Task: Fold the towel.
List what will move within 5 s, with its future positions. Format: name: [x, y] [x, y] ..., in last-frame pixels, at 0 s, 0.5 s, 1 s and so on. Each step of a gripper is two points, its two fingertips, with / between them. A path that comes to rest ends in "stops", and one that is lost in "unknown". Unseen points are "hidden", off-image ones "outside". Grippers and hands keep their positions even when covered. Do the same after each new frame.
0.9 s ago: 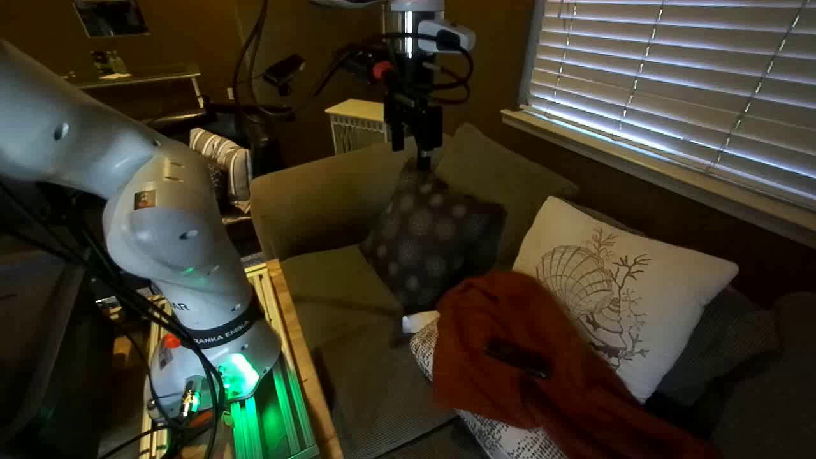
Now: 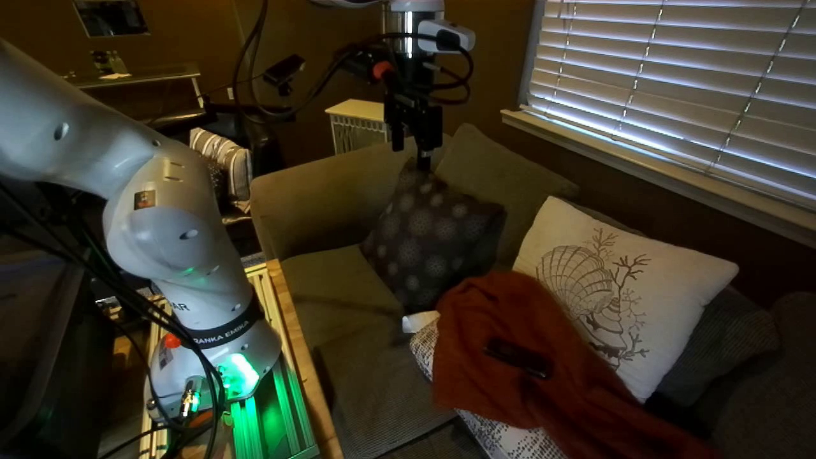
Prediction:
gripper: [426, 169]/[402, 152] [430, 181]/[409, 162] [475, 206]/[452, 186] [493, 228]/[469, 207] [493, 228]/[471, 207] [511, 255]/[490, 230] [525, 282]/[505, 256] [533, 300]/[517, 271] [545, 307]/[532, 278] [549, 312]/[541, 283] [551, 315]/[548, 286]

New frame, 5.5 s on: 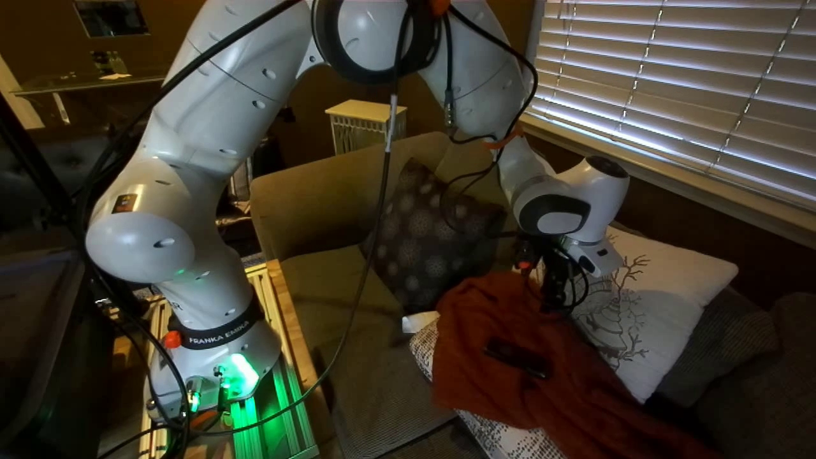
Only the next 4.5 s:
gripper: [545, 312]/[545, 295] [542, 305]/[543, 303] [539, 303]/[539, 302] [522, 295]/[521, 295] [495, 324]/[495, 323] [492, 354]/[491, 354] [496, 365]/[487, 352] [507, 372]/[485, 342] [541, 332]/[509, 304] [545, 280]/[513, 256]

